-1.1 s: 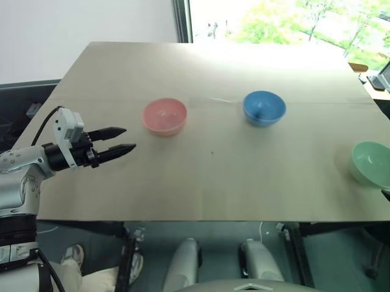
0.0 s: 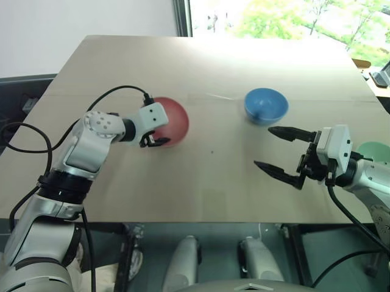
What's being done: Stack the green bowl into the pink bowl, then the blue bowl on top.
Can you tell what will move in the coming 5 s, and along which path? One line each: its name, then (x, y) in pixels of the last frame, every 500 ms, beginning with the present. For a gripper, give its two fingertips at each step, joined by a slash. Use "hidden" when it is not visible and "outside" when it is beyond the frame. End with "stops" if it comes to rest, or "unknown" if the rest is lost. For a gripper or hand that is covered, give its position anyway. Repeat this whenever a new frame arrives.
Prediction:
pink bowl: (166, 121) (167, 115) (168, 115) (192, 127) (222, 142) (233, 148) stops
green bowl: (375, 164) (375, 164) (375, 164) (375, 164) (375, 164) (375, 164) (375, 161) (336, 141) (260, 126) (232, 142) (232, 144)
left gripper: (165, 127)/(171, 139) (169, 119)/(172, 129) (168, 129)/(174, 138) (193, 143)/(195, 151) (220, 158)/(219, 166) (224, 138)/(221, 162) (215, 112)/(216, 144) (205, 124)/(205, 154) (189, 128)/(192, 156) (185, 128)/(189, 155) (183, 127)/(190, 153)
right gripper: (268, 129)/(253, 161) (269, 127)/(254, 159) (267, 128)/(252, 159) (277, 133)/(259, 162) (291, 139)/(270, 165) (322, 147)/(298, 164) (355, 155)/(336, 160) (319, 145)/(309, 149) (249, 129)/(238, 139) (248, 118)/(237, 135) (278, 107)/(269, 122)

